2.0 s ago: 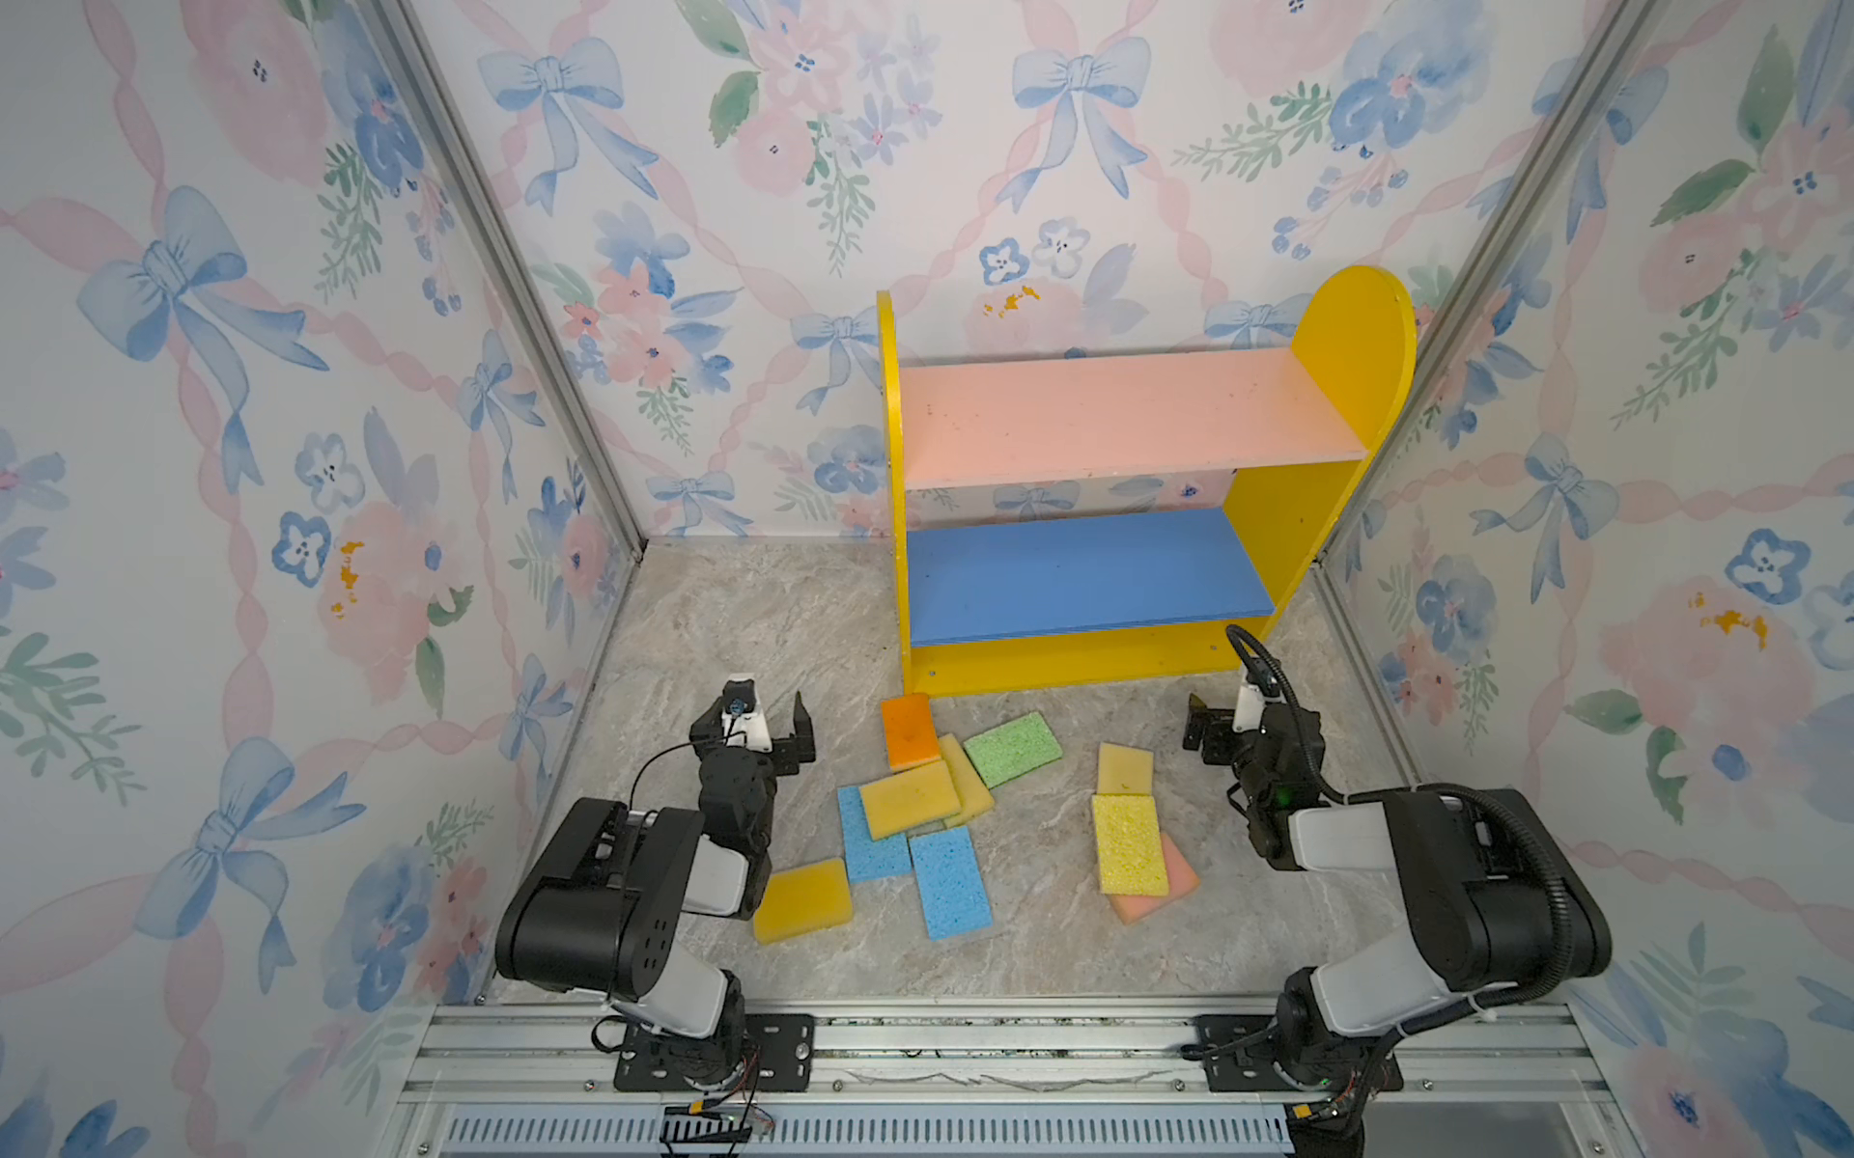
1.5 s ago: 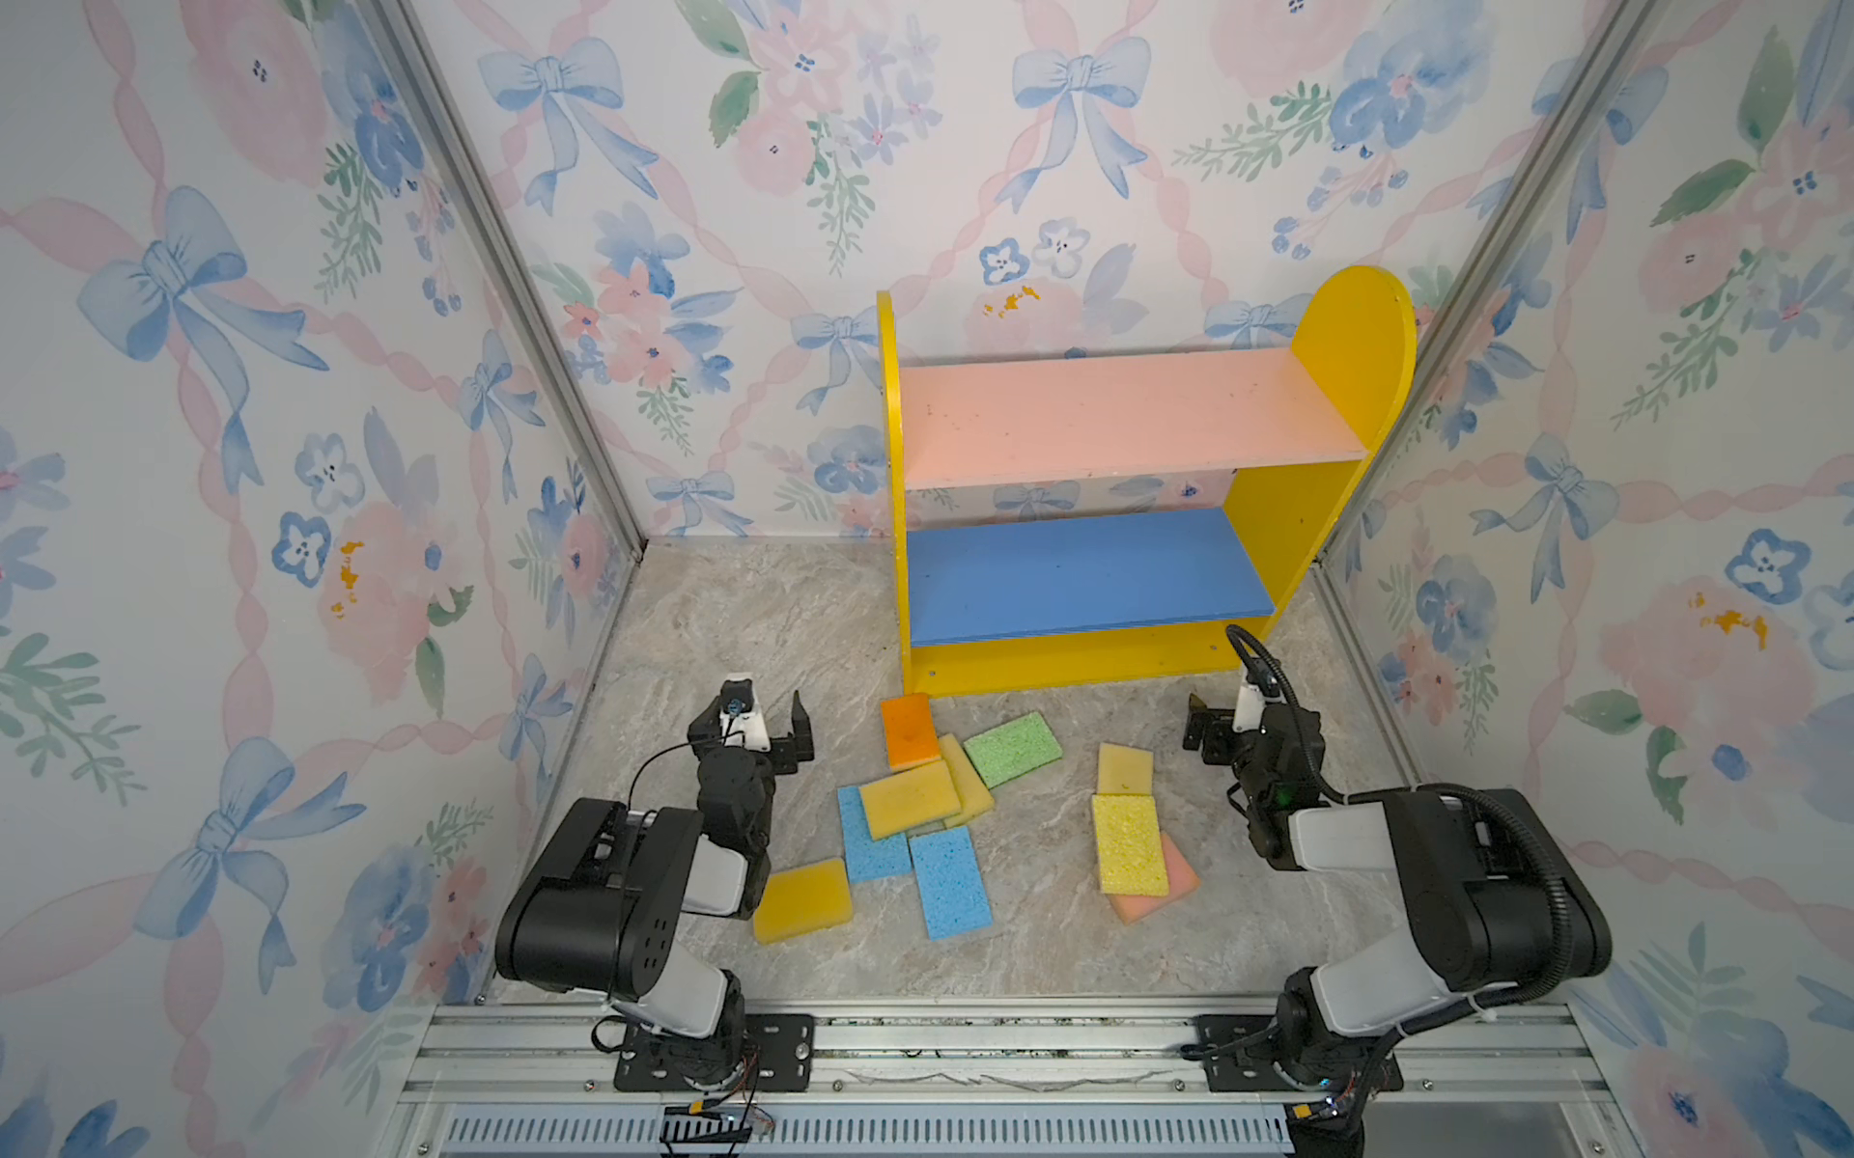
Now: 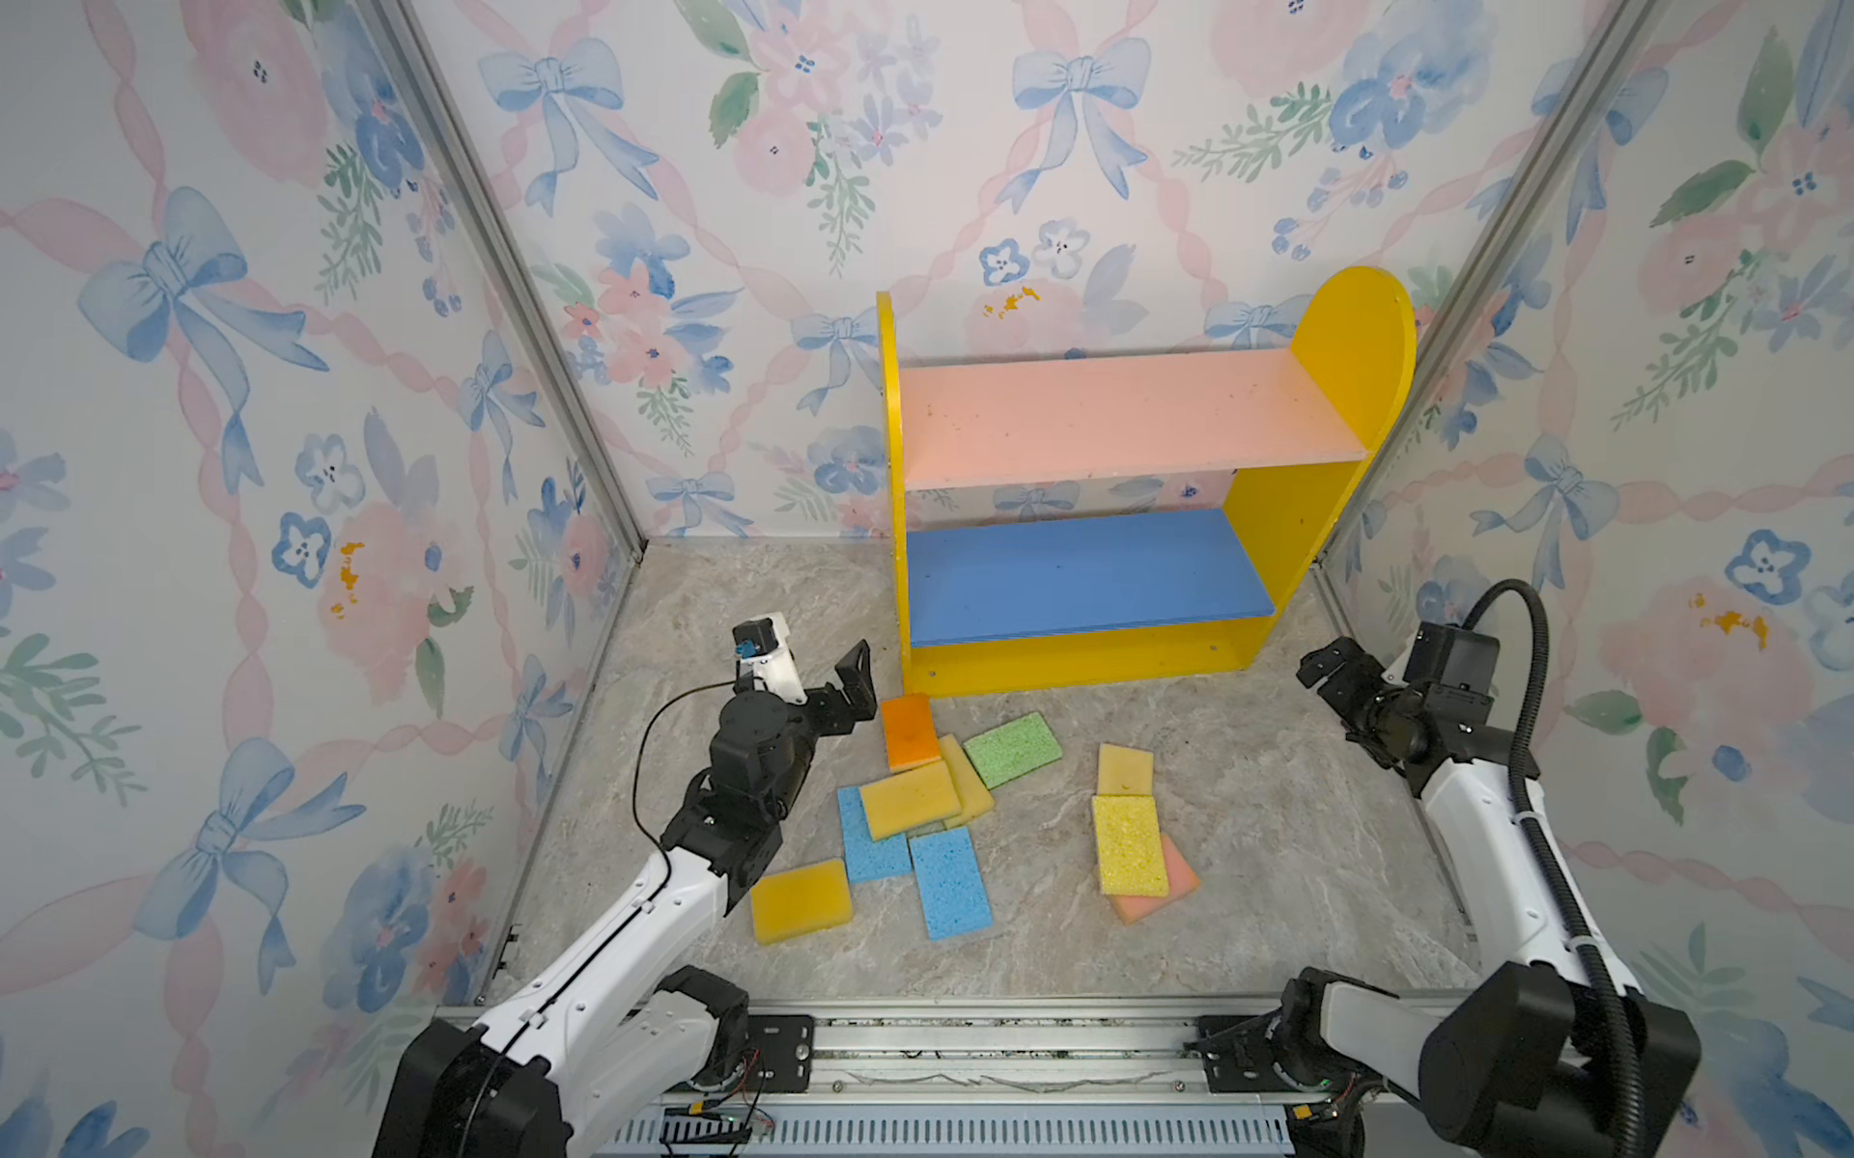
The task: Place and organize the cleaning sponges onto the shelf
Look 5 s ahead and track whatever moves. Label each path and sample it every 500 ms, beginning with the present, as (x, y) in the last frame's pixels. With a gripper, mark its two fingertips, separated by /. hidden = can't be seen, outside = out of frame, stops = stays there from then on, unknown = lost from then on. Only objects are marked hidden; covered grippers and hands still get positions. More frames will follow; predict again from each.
yellow shelf with pink and blue boards: (1127, 498) (1127, 498) (1127, 498) (1127, 498) (1124, 498) (1086, 510) (1023, 524) (1000, 531) stops
orange sponge: (910, 730) (910, 730) (910, 730) (910, 730) (910, 730) (901, 735) (872, 756) (860, 761) stops
robot's left gripper: (791, 653)/(865, 644) (797, 600)/(858, 574) (805, 588)/(857, 553) (821, 582)/(868, 544) (832, 568)/(878, 529) (795, 582)/(842, 540) (733, 606)/(781, 559) (711, 614)/(758, 566) (692, 611)/(739, 564) (709, 644)/(762, 605) (813, 653)/(874, 650)
robot's right gripper: (1303, 658)/(1354, 713) (1342, 603)/(1365, 671) (1318, 554)/(1340, 616) (1275, 497)/(1296, 550) (1259, 490)/(1278, 539) (1231, 514)/(1252, 563) (1193, 534)/(1215, 584) (1185, 546)/(1214, 597) (1238, 557)/(1296, 602) (1232, 646)/(1300, 681) (1172, 714)/(1236, 737)

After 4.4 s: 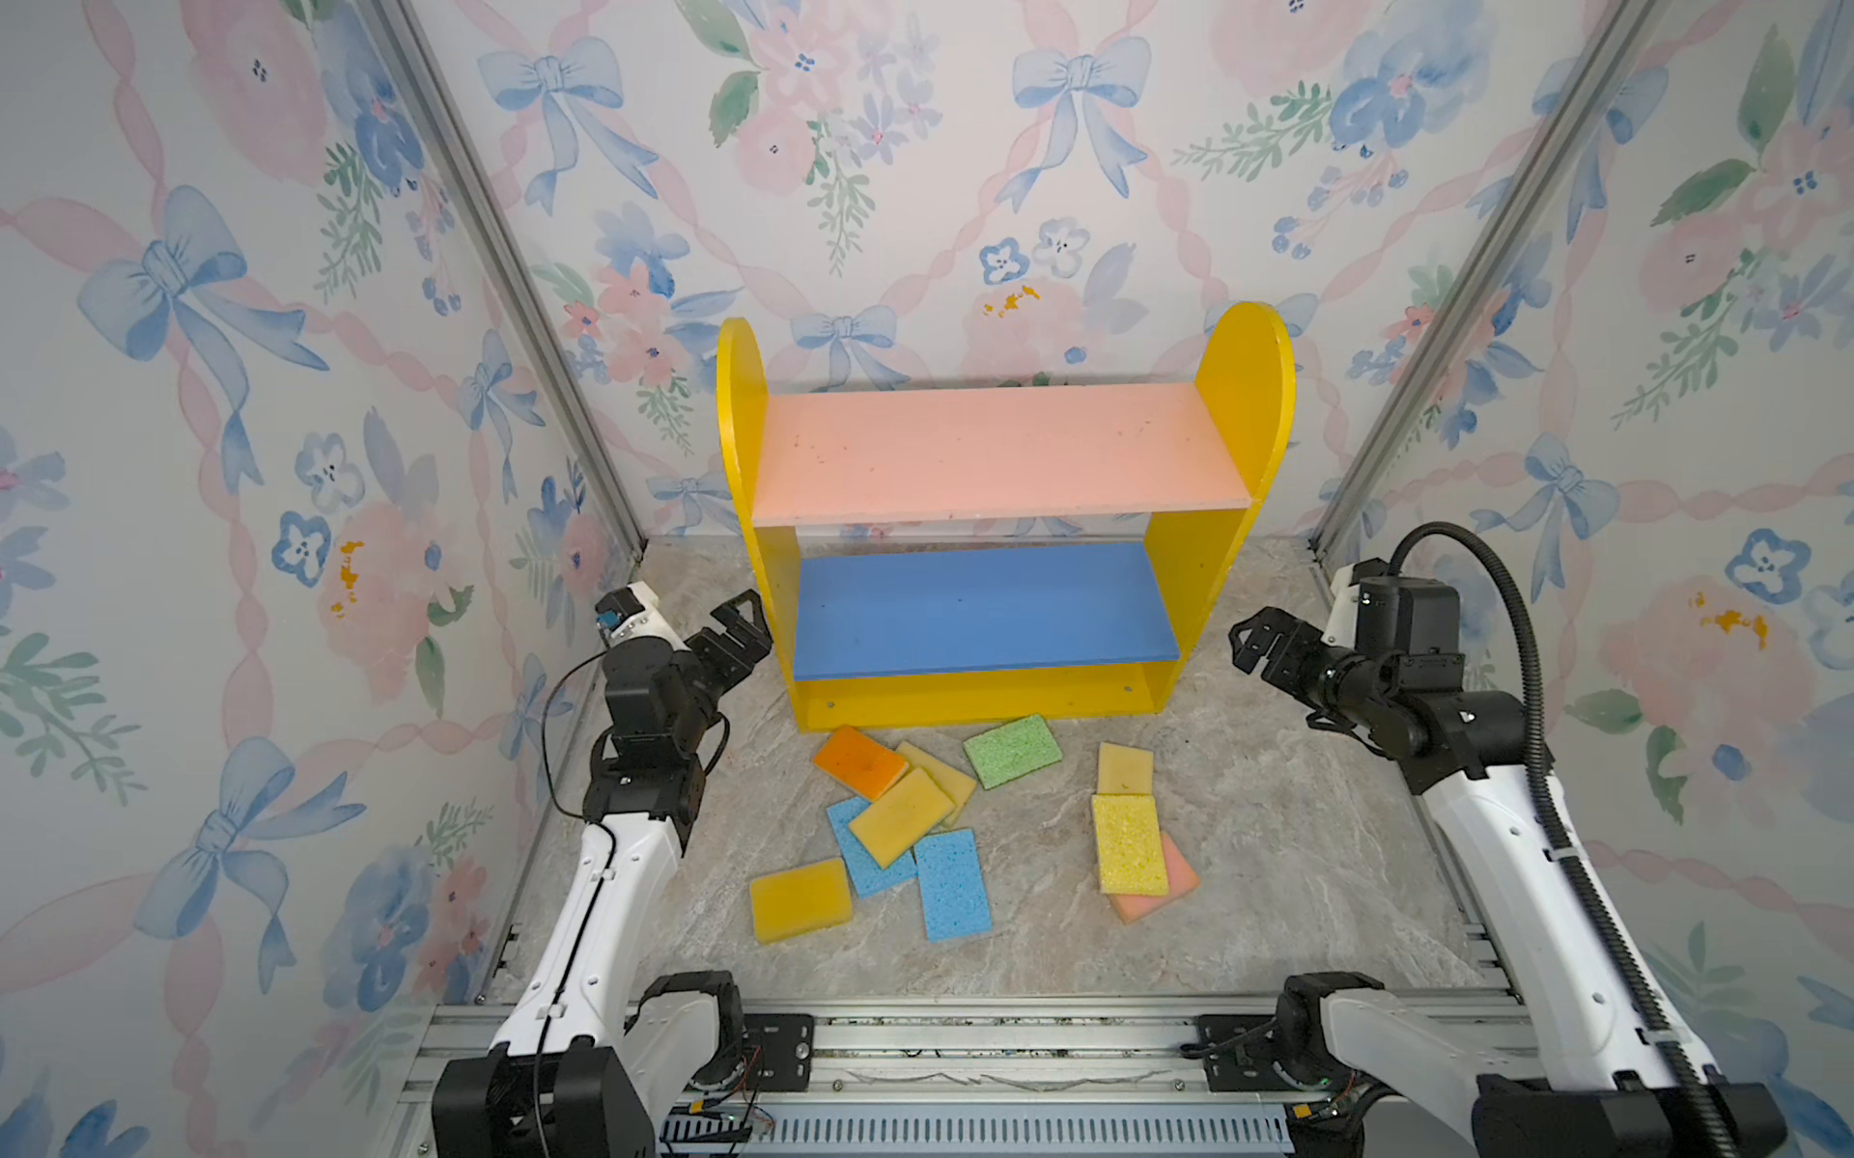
bright yellow porous sponge: (1130, 842) (1130, 842) (1130, 842) (1130, 842) (1130, 842) (1130, 842) (1128, 838) (1065, 798) (1007, 785) (990, 789) (986, 784)
robot's left gripper: (705, 636)/(756, 595) (783, 653)/(844, 640) (863, 680)/(921, 695) (878, 694)/(933, 715) (883, 700)/(938, 720) (883, 704)/(938, 725) (881, 703)/(937, 724) (881, 708)/(937, 719) (927, 724)/(962, 716) (967, 756)/(990, 751) (979, 750)/(982, 749)
robot's right gripper: (1233, 632)/(1301, 669) (1187, 703)/(1252, 729) (1106, 746)/(1171, 755) (1083, 798)/(1154, 791) (1096, 836)/(1168, 825) (1089, 845)/(1162, 835) (1100, 842)/(1152, 835) (1039, 786)/(1088, 776) (970, 789)/(1013, 771) (968, 791)/(1010, 771) (967, 793)/(1026, 763)

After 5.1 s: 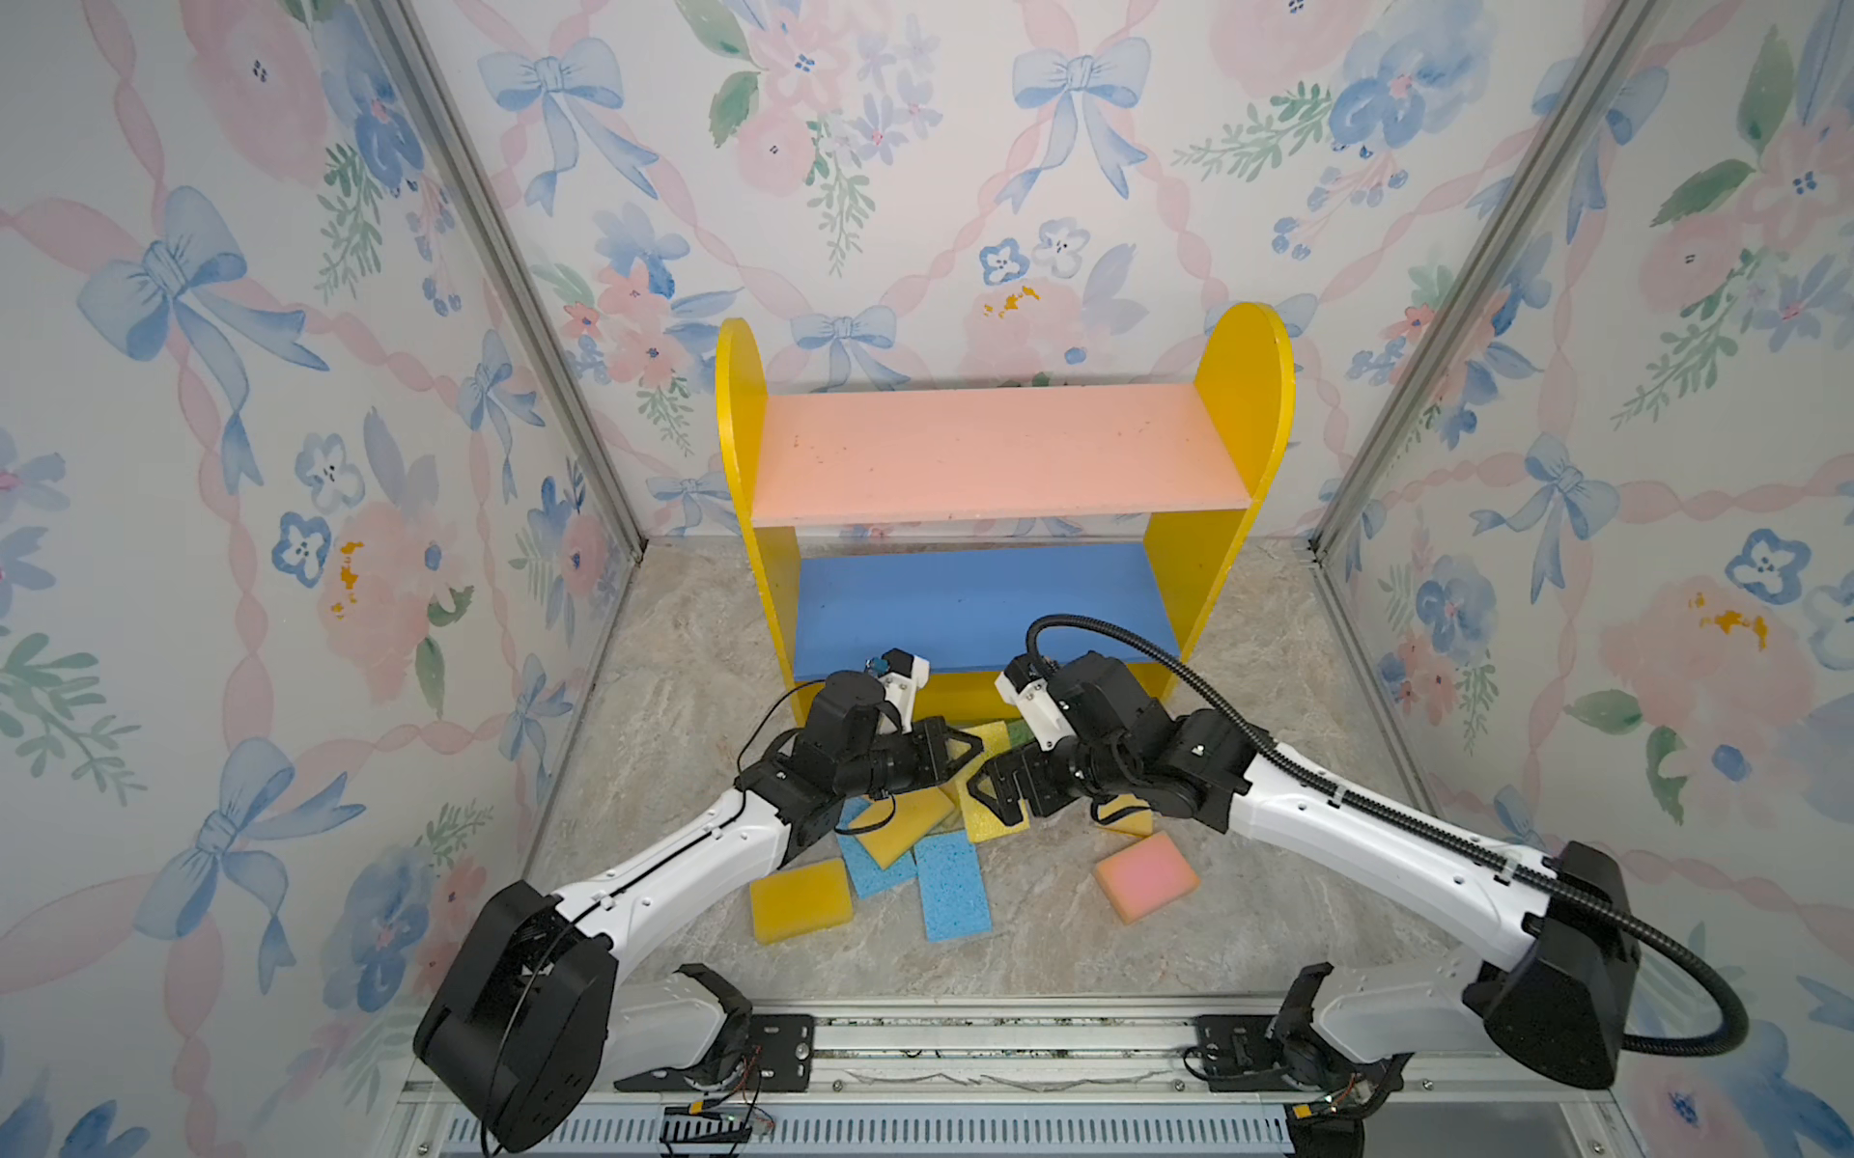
bright yellow porous sponge: (985, 782) (968, 751) (968, 741) (968, 741) (968, 741) (968, 717) (927, 656) (864, 623) (830, 618) stops
robot's left gripper: (976, 746)/(979, 745) (949, 716)/(951, 716) (951, 705)/(952, 704) (949, 703)/(951, 703) (948, 704)/(952, 701) (912, 700)/(943, 686) (751, 665)/(824, 653) (712, 716)/(794, 703) stops
robot's right gripper: (971, 786)/(1031, 757) (1034, 761)/(1069, 755) (1000, 772)/(1015, 768) (1000, 773)/(1008, 771) (1001, 773)/(1004, 773) (1002, 753)/(1004, 753) (965, 674)/(968, 676) (876, 655)/(879, 657) (845, 649)/(847, 651) (831, 644)/(847, 654) (826, 638)/(860, 651)

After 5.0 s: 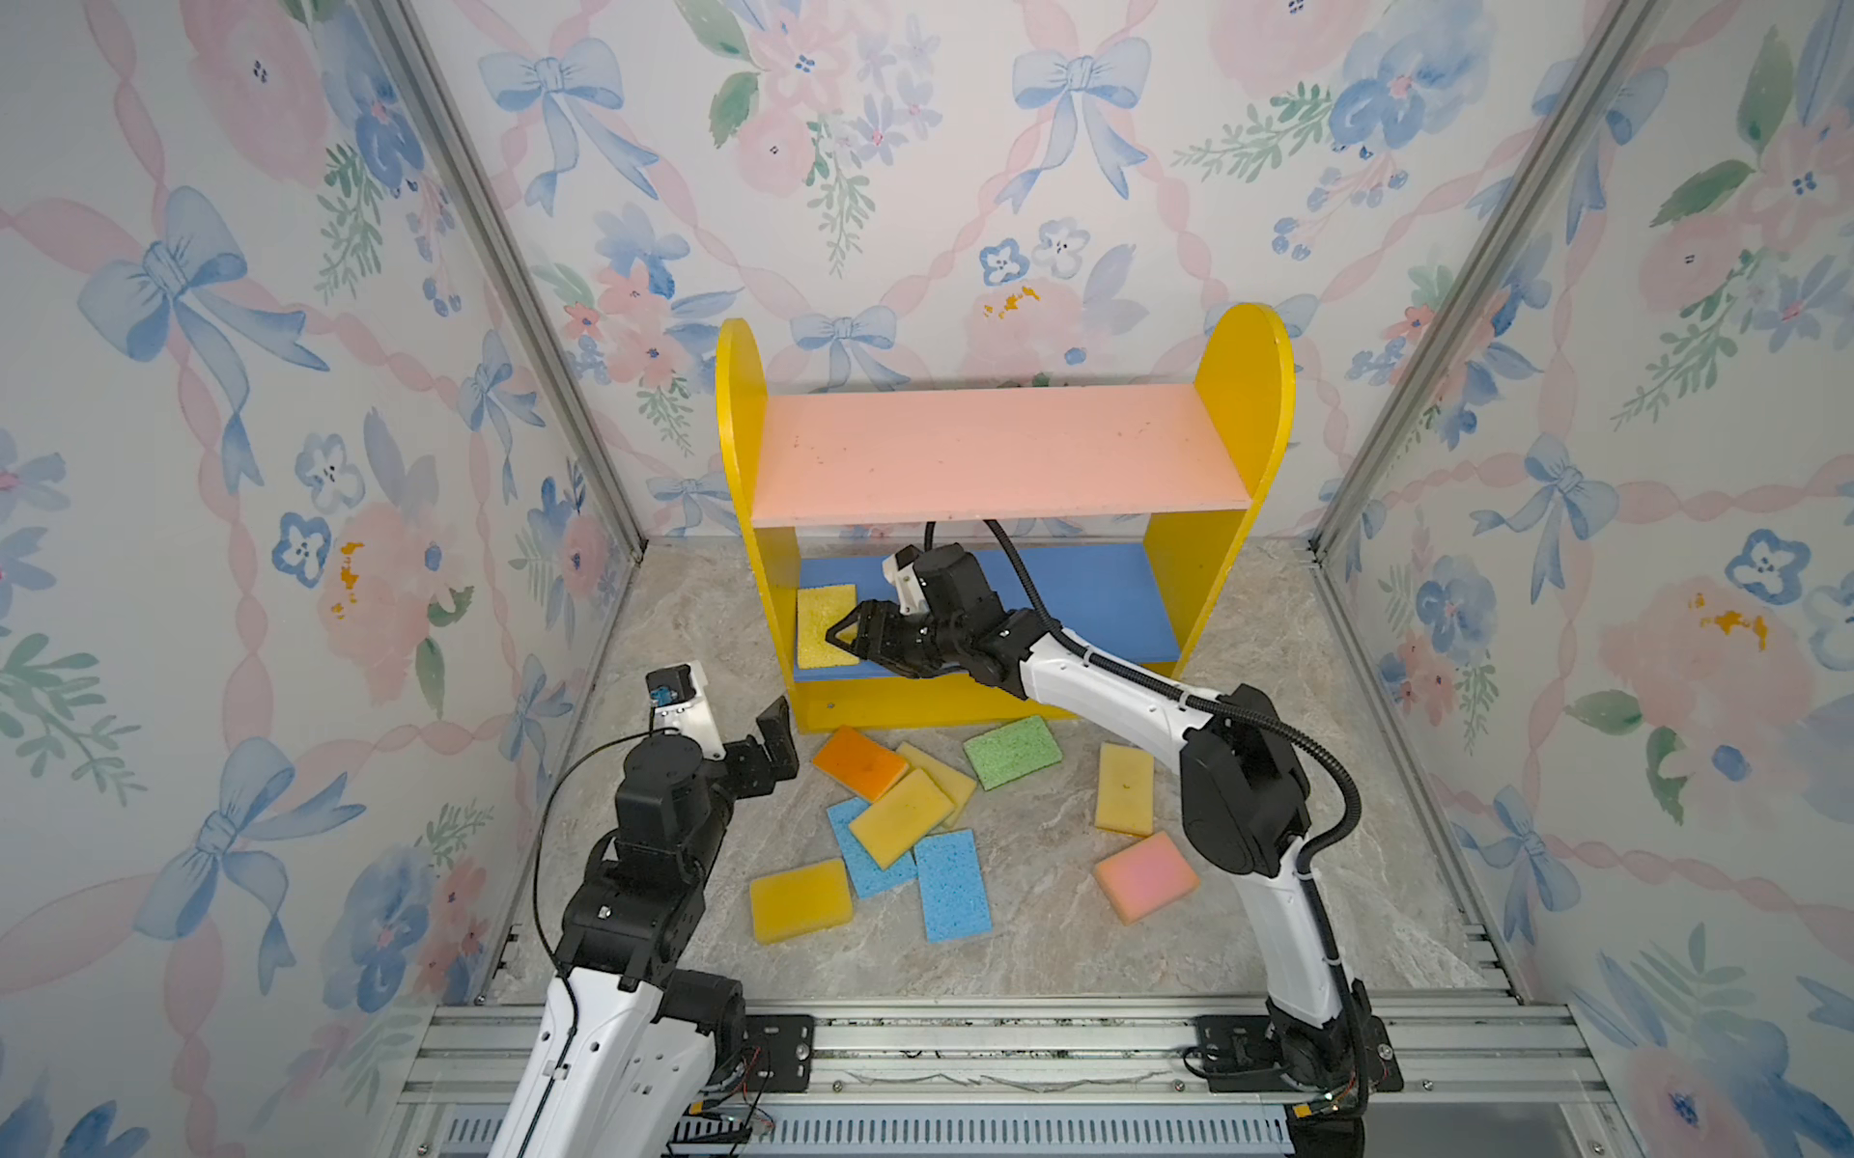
smooth golden yellow sponge: (901, 813) (901, 813) (901, 813) (901, 813) (901, 813) (896, 813) (888, 808) (888, 806) (906, 778) (942, 773) (949, 779)
robot's left gripper: (700, 716)/(784, 702) (700, 716)/(783, 702) (700, 717)/(783, 702) (740, 715)/(818, 711) (775, 724)/(846, 725) (775, 724)/(847, 725) (779, 724)/(850, 726) (780, 725)/(851, 727) (817, 735)/(881, 742) (879, 744)/(921, 749) (924, 758)/(944, 758)
robot's right gripper: (826, 638)/(859, 652) (824, 644)/(868, 653) (861, 678)/(911, 685) (958, 756)/(1007, 766) (923, 832)/(961, 844) (908, 835)/(939, 848) (905, 813)/(928, 825) (908, 801)/(913, 804) (933, 767)/(934, 768) (960, 755)/(961, 755) (968, 768)/(969, 767)

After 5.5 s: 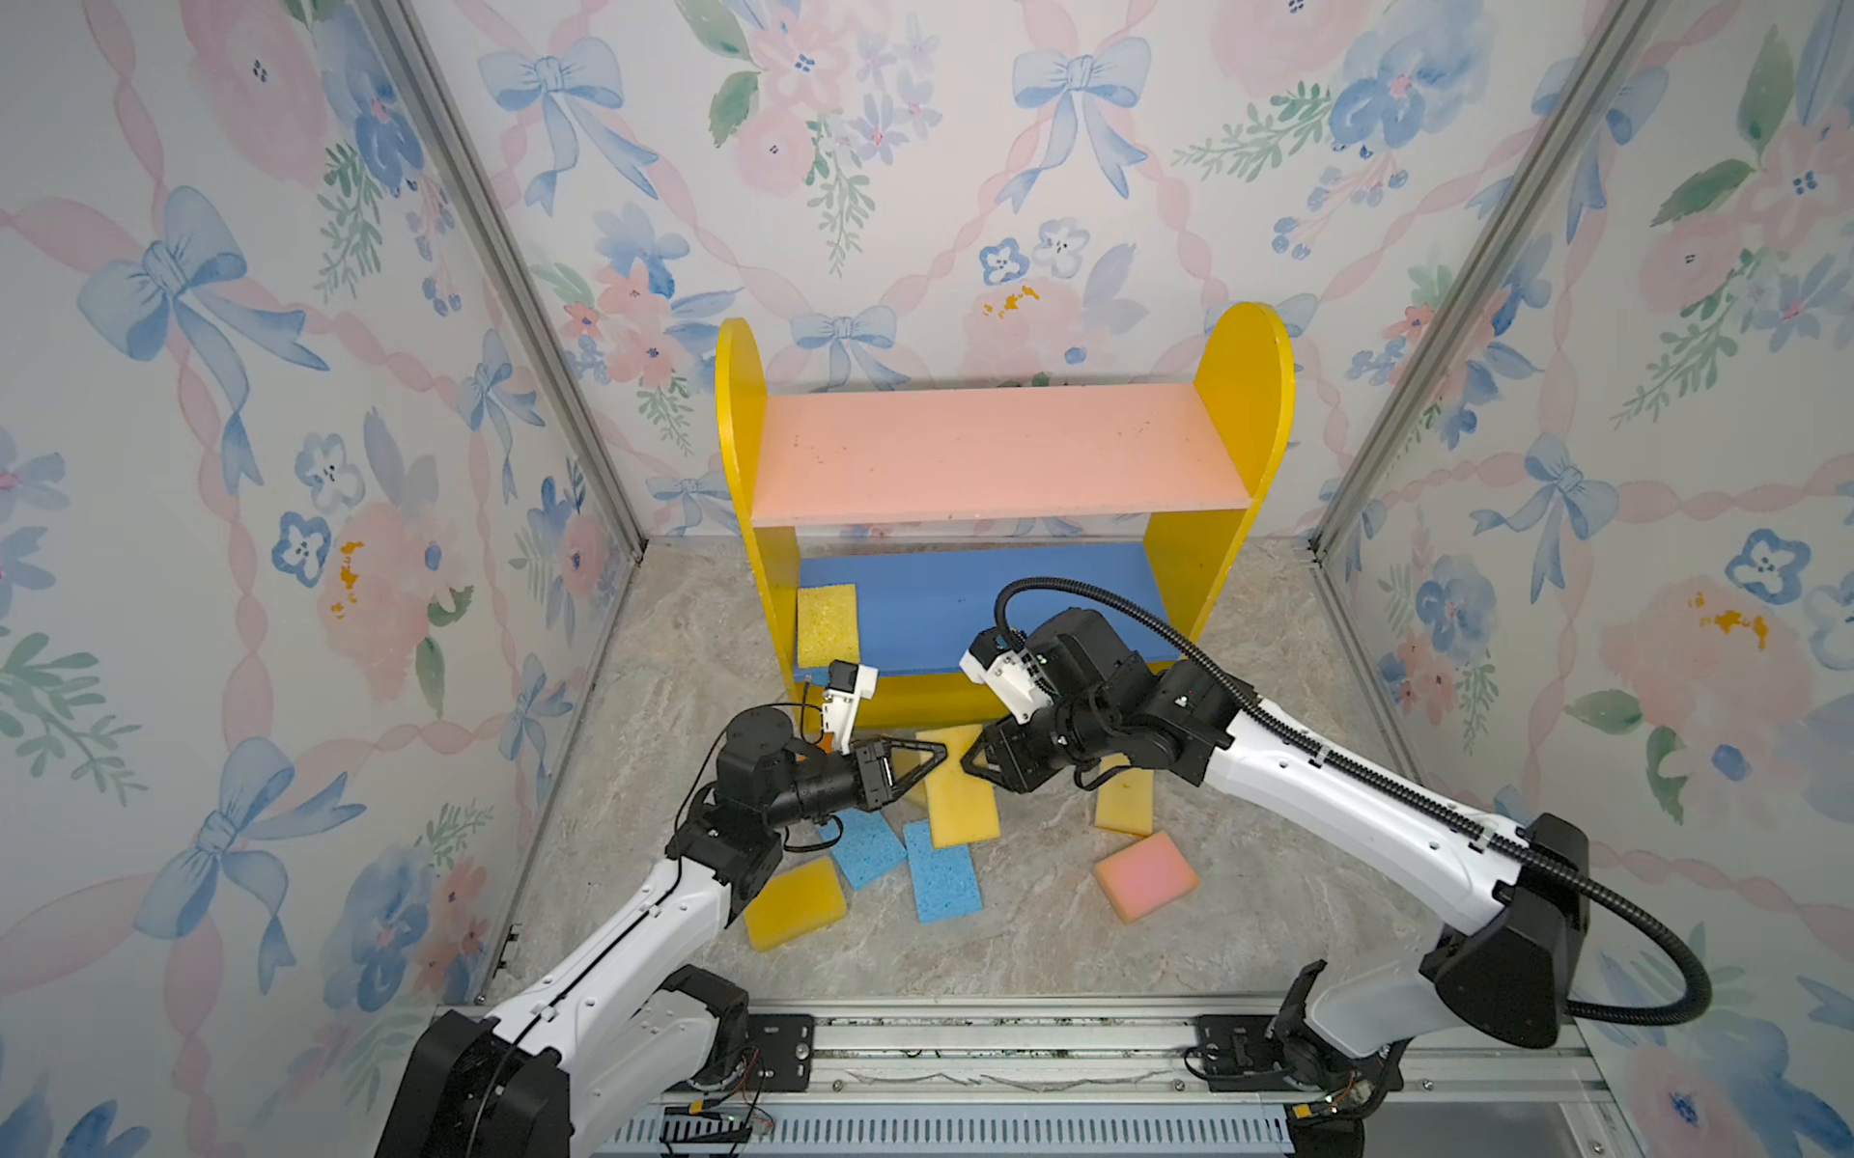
smooth golden yellow sponge: (956, 785) (951, 767) (948, 749) (954, 731) (961, 713) (965, 703) (965, 703) (963, 701) (941, 669) (920, 637) (901, 613)
robot's left gripper: (942, 753)/(943, 753) (935, 740)/(936, 740) (927, 722)/(928, 722) (929, 704)/(930, 702) (941, 686)/(942, 684) (942, 685)/(943, 683) (943, 685)/(943, 683) (943, 685)/(943, 683) (908, 686)/(921, 656) (758, 684)/(820, 661) (722, 714)/(797, 696)
robot's right gripper: (963, 767)/(979, 757) (999, 749)/(1058, 730) (1138, 778)/(1195, 793) (1054, 727)/(1076, 752) (1021, 703)/(1029, 722) (1005, 703)/(1009, 716) (1005, 715)/(1009, 726) (1005, 725)/(1008, 729) (1003, 713)/(1005, 716) (956, 648)/(962, 653) (916, 626)/(923, 632)

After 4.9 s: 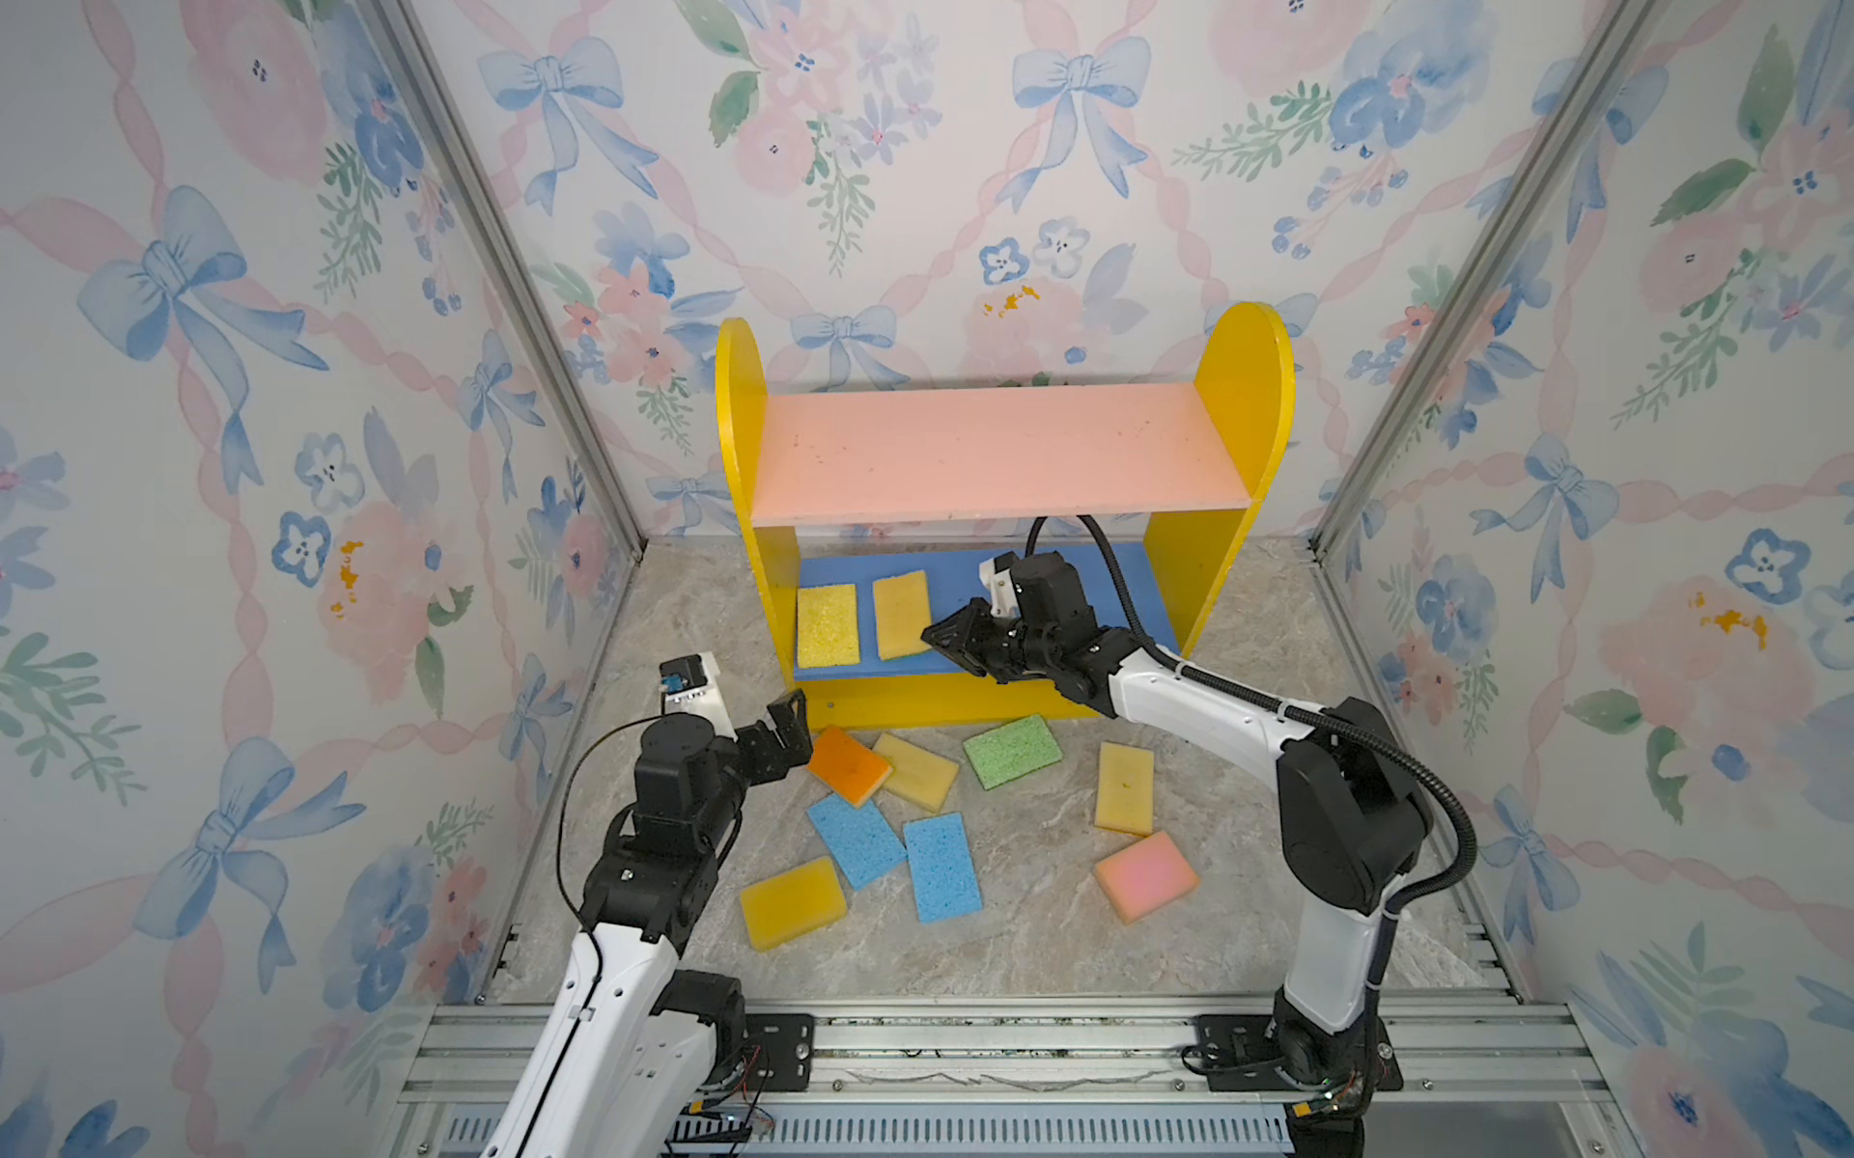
robot's left gripper: (726, 713)/(801, 694) (716, 717)/(790, 697) (720, 717)/(793, 698) (720, 717)/(793, 698) (721, 717)/(794, 698) (720, 717)/(793, 698) (722, 717)/(794, 698) (721, 717)/(794, 698) (722, 718)/(794, 699) (732, 719)/(803, 701) (764, 731)/(829, 715)
robot's right gripper: (923, 635)/(930, 640) (899, 632)/(906, 637) (901, 636)/(908, 641) (907, 642)/(913, 647) (891, 644)/(902, 652) (886, 641)/(909, 654) (885, 651)/(921, 656) (873, 658)/(911, 660) (882, 658)/(920, 660) (965, 721)/(1007, 726) (995, 742)/(1032, 776)

